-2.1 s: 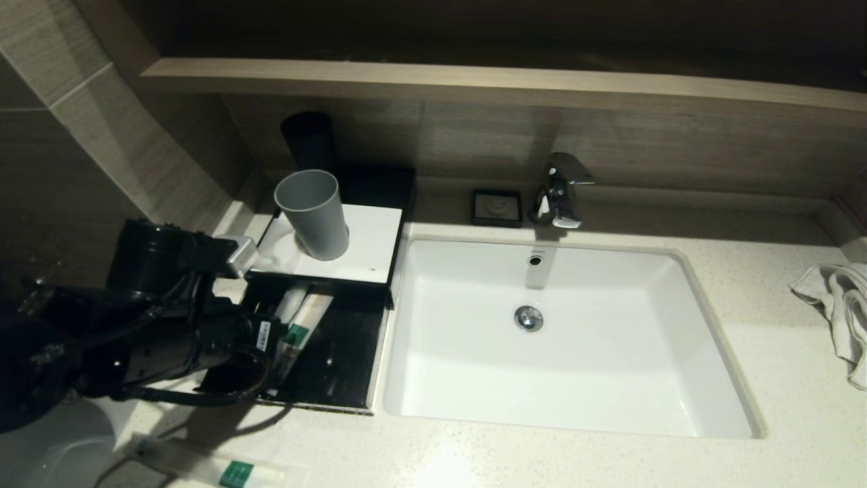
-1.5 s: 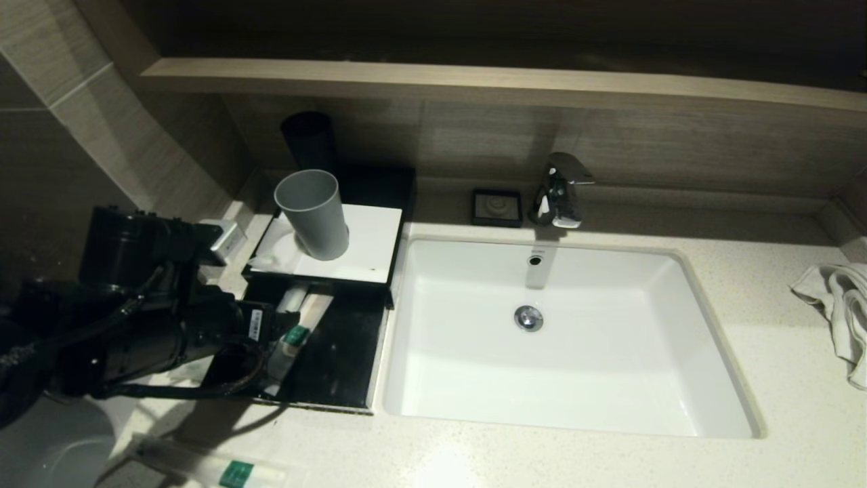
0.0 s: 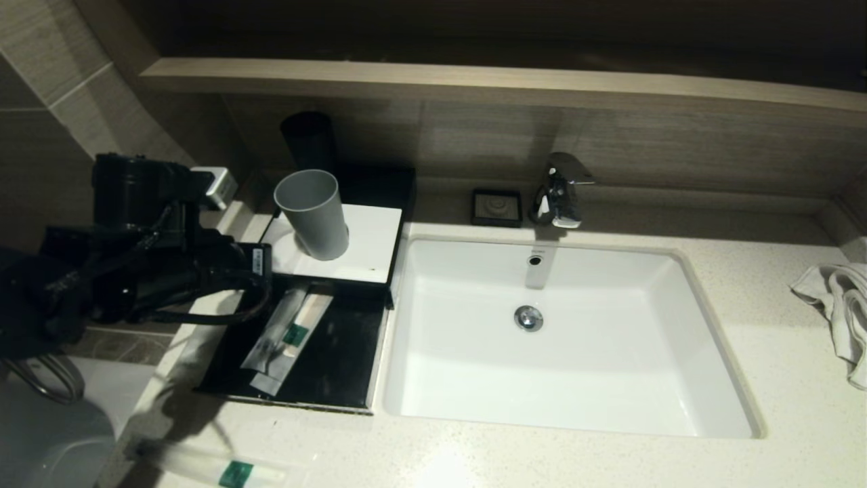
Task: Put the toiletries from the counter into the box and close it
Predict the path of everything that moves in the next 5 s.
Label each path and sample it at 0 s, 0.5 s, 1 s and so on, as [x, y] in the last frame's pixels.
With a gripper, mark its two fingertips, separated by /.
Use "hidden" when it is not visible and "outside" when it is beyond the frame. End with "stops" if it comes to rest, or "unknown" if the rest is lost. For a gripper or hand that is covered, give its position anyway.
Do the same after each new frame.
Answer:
small white toiletry sachet: [276, 252] [276, 252] [276, 252] [278, 252] [282, 251] [284, 249] [283, 247] [280, 242] [270, 238] [256, 244] [250, 280]
robot's left gripper: [260, 255]/[262, 256] [259, 250]/[271, 250] [241, 246]/[289, 250] [238, 248]/[299, 253] [239, 251]/[304, 256] [240, 252]/[307, 257] [250, 252]/[296, 255] [270, 252]/[272, 252] [252, 246]/[254, 246] [231, 253]/[233, 253] [222, 292]/[223, 292]

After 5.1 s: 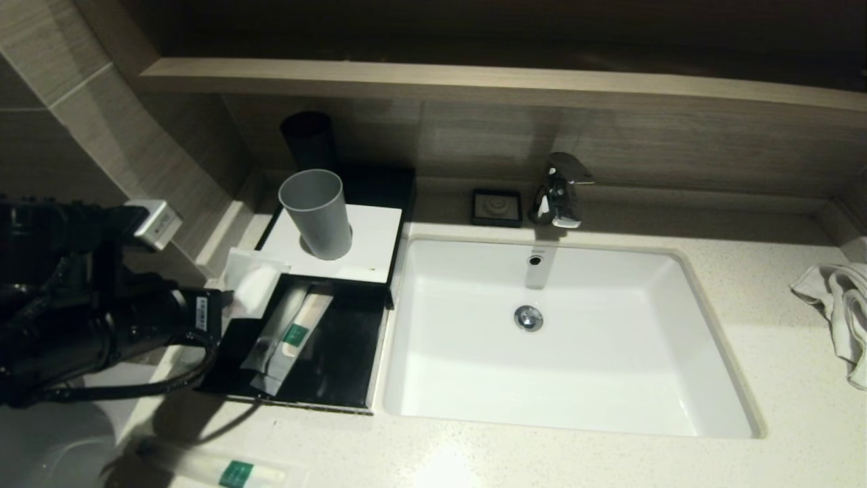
small white toiletry sachet: [249, 285] [279, 297] [309, 309] [336, 318] [352, 312] [358, 310] stops
robot's left gripper: [224, 295]/[226, 295] [246, 318]/[248, 318] [286, 331]/[287, 331] [314, 324]/[315, 325] [334, 311]/[335, 311] [341, 299]/[350, 300] [320, 292]/[363, 296] [272, 292]/[336, 298] [208, 288]/[287, 289] [160, 294]/[205, 288] [144, 332]/[147, 332]

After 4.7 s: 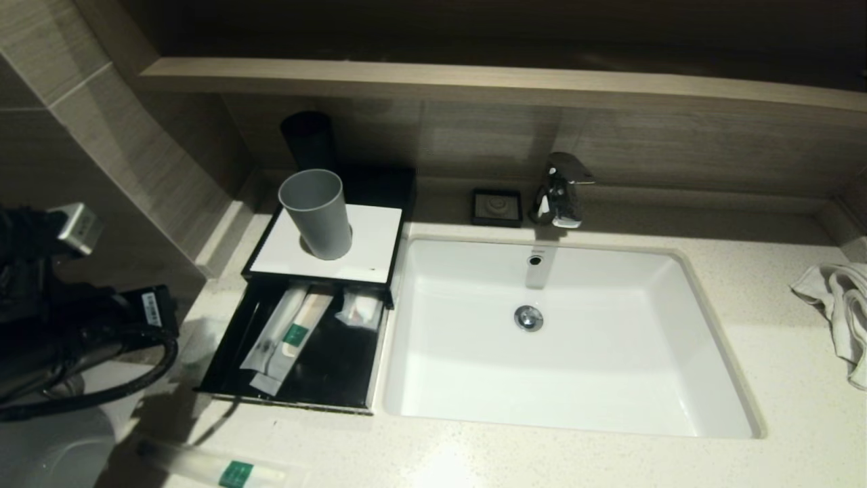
robot's left gripper: [160, 305]/[173, 303] [143, 344]/[146, 343] [162, 366]/[164, 365] [177, 361]/[179, 361] [179, 357]/[186, 355] [142, 363]/[195, 339] [125, 376]/[198, 344] [124, 386]/[205, 354] [135, 389]/[199, 363] [167, 376]/[169, 375] [166, 371]/[168, 370]

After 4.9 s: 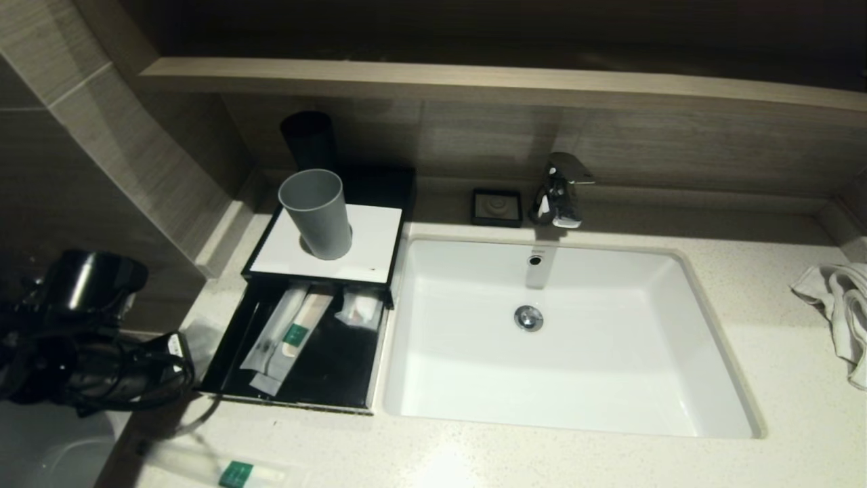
larger white toiletry sachet: [196, 348] [196, 348] [196, 348] [196, 348] [196, 348] [196, 348] [195, 343] [194, 337] [185, 317] [172, 291] [218, 303]
robot's left gripper: [167, 374]/[169, 374] [169, 364]/[171, 363] [156, 366]/[183, 356] [139, 381]/[202, 358] [131, 389]/[206, 361] [134, 393]/[211, 364] [151, 382]/[196, 365] [173, 367]/[174, 366] [165, 354]/[167, 353] [151, 321]/[153, 320] [197, 336]/[199, 335]

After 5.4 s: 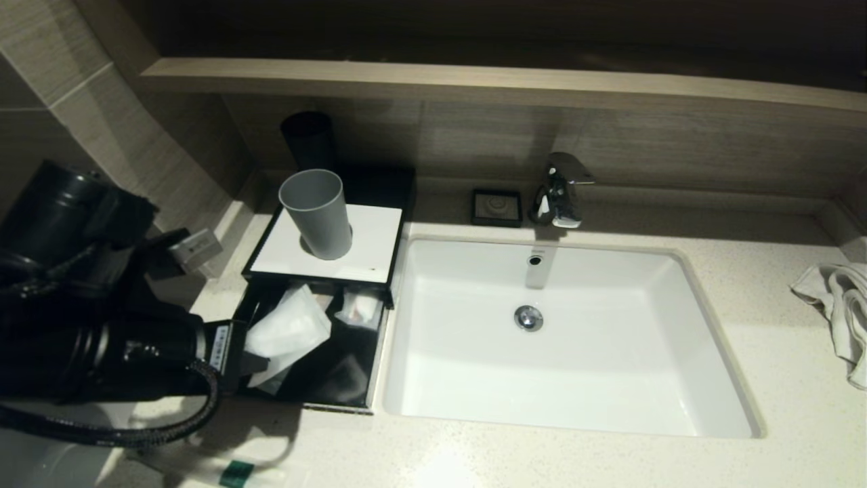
larger white toiletry sachet: [287, 333] [323, 345] [333, 346] [339, 348] stops
robot's left gripper: [259, 363]/[261, 362] [296, 370]/[298, 370] [307, 369]/[308, 369] [315, 368]/[317, 368] [304, 367]/[328, 370] [288, 352]/[343, 358] [247, 327]/[306, 322] [171, 375]/[174, 374] [107, 450]/[110, 449] outside [120, 470]/[123, 468]

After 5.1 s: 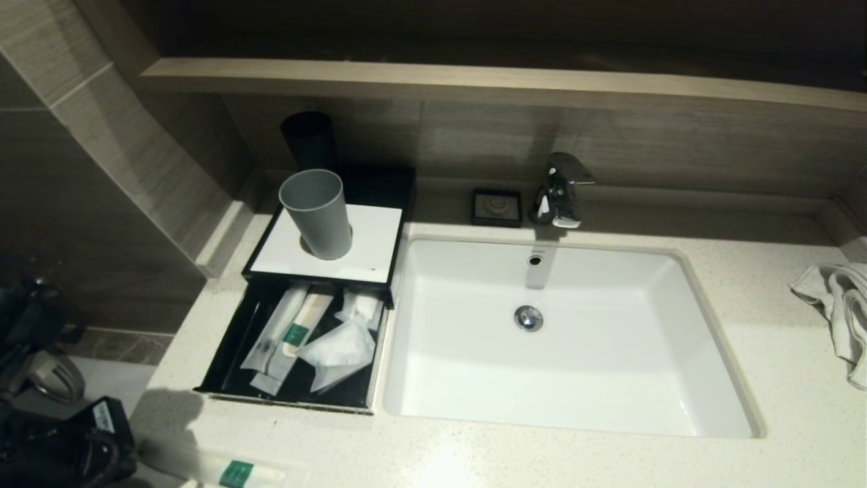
robot's left gripper: [123, 468]/[126, 467] [124, 461]/[126, 459] [128, 453]/[130, 451] [102, 479]/[154, 431] outside/[170, 423] outside/[176, 425] outside/[181, 428] outside/[182, 432] outside/[168, 456] [144, 486]/[146, 484] [130, 459]/[132, 457]

